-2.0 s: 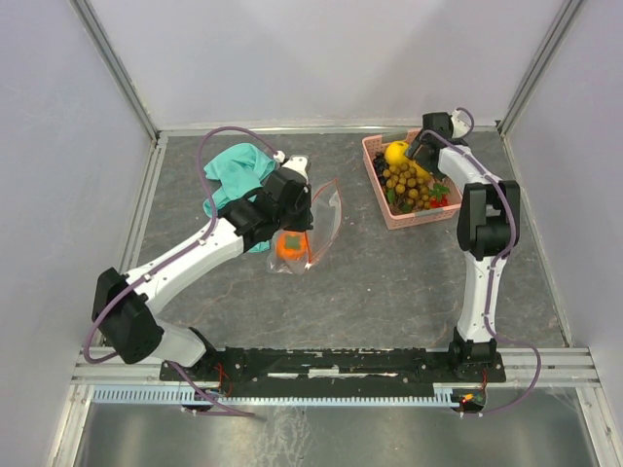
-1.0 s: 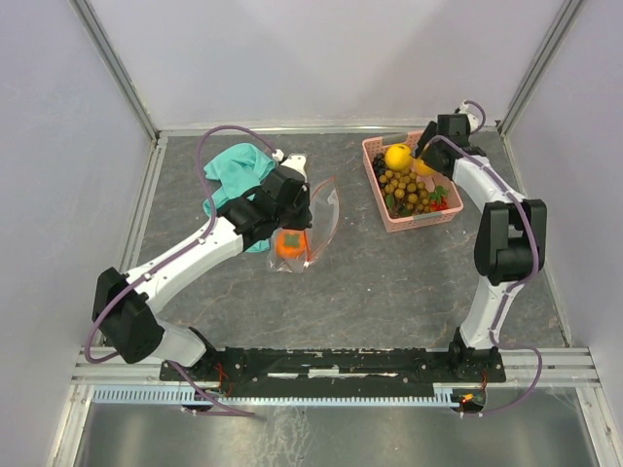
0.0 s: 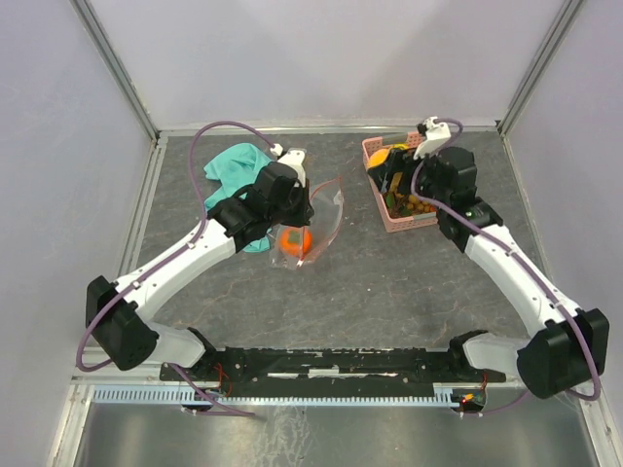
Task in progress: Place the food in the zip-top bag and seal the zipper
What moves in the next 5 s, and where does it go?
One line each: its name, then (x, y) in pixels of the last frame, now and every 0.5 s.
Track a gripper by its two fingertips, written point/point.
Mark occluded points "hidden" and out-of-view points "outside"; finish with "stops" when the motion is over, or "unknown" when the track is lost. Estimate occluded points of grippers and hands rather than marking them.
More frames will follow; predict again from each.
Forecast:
clear zip-top bag: (309, 227) (309, 229) (309, 230) (308, 230) (310, 229) (313, 224) (318, 218) (323, 212) (323, 215) (320, 218) (317, 220)
orange persimmon: (295, 240) (294, 242) (294, 244) (291, 244) (290, 244) (293, 242) (299, 237) (305, 232) (311, 236) (322, 239) (320, 239)
yellow-orange peach: (382, 161) (359, 180) (337, 198) (327, 213) (316, 230) (314, 235) (319, 230) (325, 225) (324, 231) (324, 240) (322, 243)
robot's left gripper: (312, 212)/(312, 212) (314, 208)/(314, 208) (314, 207)/(314, 207) (317, 208)/(317, 208) (317, 208)/(317, 208) (316, 208)/(316, 208) (320, 204)/(320, 204) (314, 194)/(314, 194) (309, 202)/(309, 202) (311, 204)/(311, 204) (298, 216)/(298, 216)
robot's right gripper: (371, 170)/(396, 165) (330, 188)/(347, 171) (325, 213)/(340, 195) (324, 221)/(342, 201) (337, 202)/(359, 189) (346, 220)/(359, 220) (346, 198)/(346, 198) (357, 193)/(357, 193) (361, 197)/(364, 196) (367, 171)/(386, 170) (386, 162)/(412, 164)

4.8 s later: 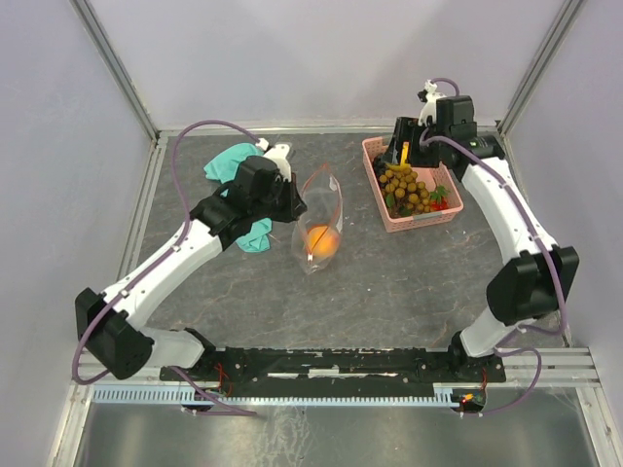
orange persimmon: (321, 239) (318, 239) (317, 239) (317, 239) (317, 239) (312, 240) (302, 241) (298, 240) (296, 241) stops
yellow-orange peach: (323, 241) (320, 244) (318, 244) (318, 244) (318, 244) (315, 245) (307, 247) stops
yellow apple: (398, 157) (398, 157) (398, 157) (402, 154) (408, 151) (400, 152) (362, 164) (342, 181) (334, 190) (325, 199) (317, 208)
robot's right gripper: (383, 159)/(407, 160) (391, 159)/(418, 161) (387, 151)/(413, 152) (388, 159)/(412, 161) (397, 150)/(422, 151) (386, 150)/(413, 147) (346, 172)/(370, 157) (317, 211)/(332, 192) (316, 220)/(334, 203) (319, 211)/(341, 196) (338, 215)/(361, 202)

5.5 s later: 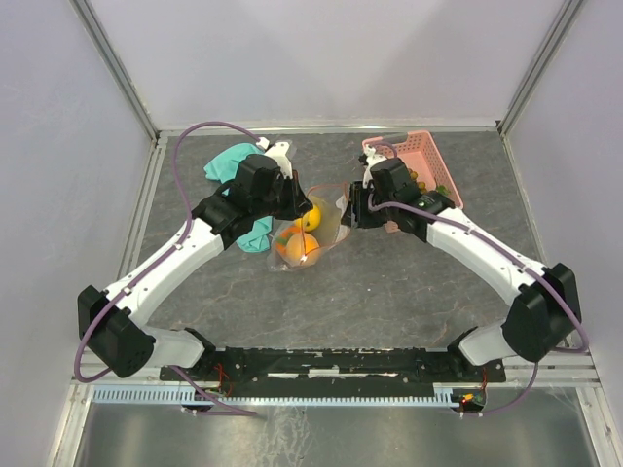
clear zip-top bag: (311, 227) (328, 220) (345, 222) (335, 216) (325, 211) (321, 212) (316, 214) stops
orange persimmon: (290, 241) (323, 239) (360, 237) (339, 233) (318, 230) (310, 235) (303, 238) stops
yellow-orange peach: (303, 249) (322, 245) (338, 245) (328, 241) (315, 239) (310, 241) (306, 243) stops
yellow apple: (308, 217) hidden hidden hidden (323, 205) (317, 207) (312, 210) stops
robot's left gripper: (312, 206)/(312, 206) (321, 193)/(321, 193) (324, 216)/(324, 216) (317, 192)/(317, 192) (311, 198)/(311, 198) (299, 192)/(299, 192) (300, 194)/(300, 194) stops
robot's right gripper: (343, 220)/(351, 219) (347, 179)/(347, 179) (358, 205)/(358, 205) (357, 179)/(357, 179) (351, 193)/(351, 193) (361, 191)/(361, 191) (349, 195)/(363, 191) (403, 172)/(422, 171) (433, 182)/(449, 184) (433, 185)/(446, 187) (439, 187)/(445, 188)

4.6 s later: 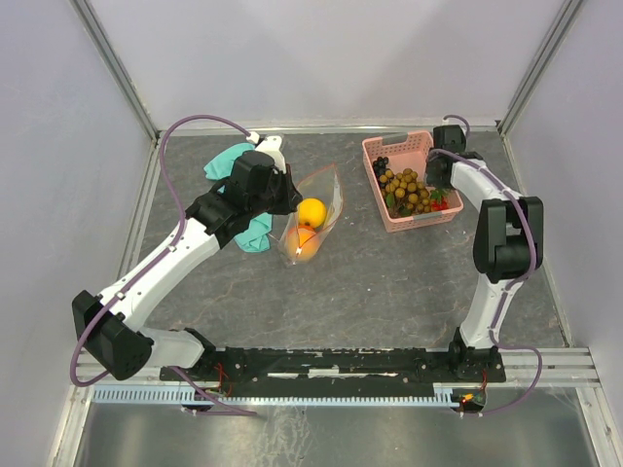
red cherry tomato cluster: (439, 199) (438, 195) (435, 182) (425, 172) (374, 172) (346, 180) (334, 192) (330, 205) (336, 215) (337, 218) (341, 221)
robot's right gripper: (433, 184)/(446, 186) (441, 187)/(443, 188) (452, 167)/(452, 167) (433, 146)/(433, 146) (376, 147)/(376, 147) (334, 157)/(334, 157) (324, 174)/(324, 174) (331, 177)/(333, 177) (321, 168)/(335, 169) (341, 175)/(356, 173) (353, 219)/(367, 215)

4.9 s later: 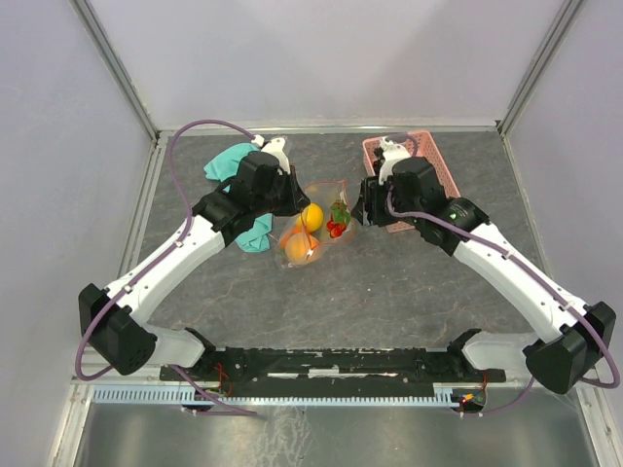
clear zip-top bag: (313, 223) (323, 221) (332, 219) (326, 219) (317, 220) stops
orange persimmon: (295, 240) (318, 243) (341, 245) (329, 246) (310, 248) (302, 248) stops
yellow-orange peach: (302, 248) (316, 249) (331, 249) (323, 249) (312, 250) stops
yellow apple: (309, 218) (327, 217) (345, 216) (332, 217) (313, 218) (307, 219) stops
red cherry tomato cluster: (338, 220) (348, 223) (358, 227) (343, 228) (324, 228) (318, 228) stops
robot's right gripper: (353, 212)/(368, 208) (350, 228)/(359, 226) (343, 205)/(343, 205) (352, 204)/(352, 204) (350, 187)/(361, 184) (383, 158)/(397, 159) (384, 157)/(402, 159) (375, 170)/(393, 173) (376, 175)/(383, 176) (379, 169)/(381, 169) (389, 155)/(391, 155)

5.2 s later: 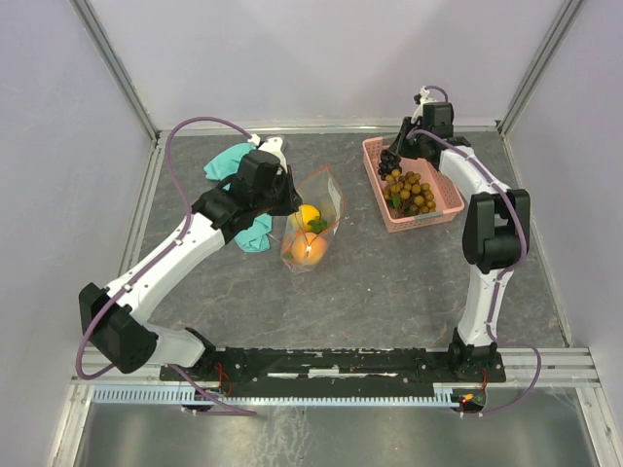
orange persimmon: (297, 248) (296, 248) (294, 249) (294, 249) (294, 249) (294, 249) (295, 249) (295, 249) (294, 249) (297, 249) (309, 249)
yellow-orange peach: (309, 249) (308, 250) (308, 251) (308, 251) (308, 251) (308, 251) (308, 251) (309, 251) (311, 252) (314, 252) (322, 250)
yellow apple: (306, 219) (307, 220) (309, 220) (309, 220) (309, 220) (309, 220) (308, 220) (307, 220) (305, 220) (307, 219) (319, 217)
dark grape bunch: (388, 163) (401, 153) (411, 140) (384, 149) (356, 185) (339, 214) (333, 209) (327, 207) (323, 214) (321, 218) (328, 215)
robot's right gripper: (392, 150)/(394, 150) (408, 135)/(410, 135) (418, 118)/(420, 118) (384, 122)/(387, 122) (346, 166)/(348, 165) (327, 193)/(328, 192) (328, 191)/(329, 191) (319, 189)/(326, 190) (321, 188)/(336, 187) (345, 201)/(361, 197) (349, 205)/(349, 205)

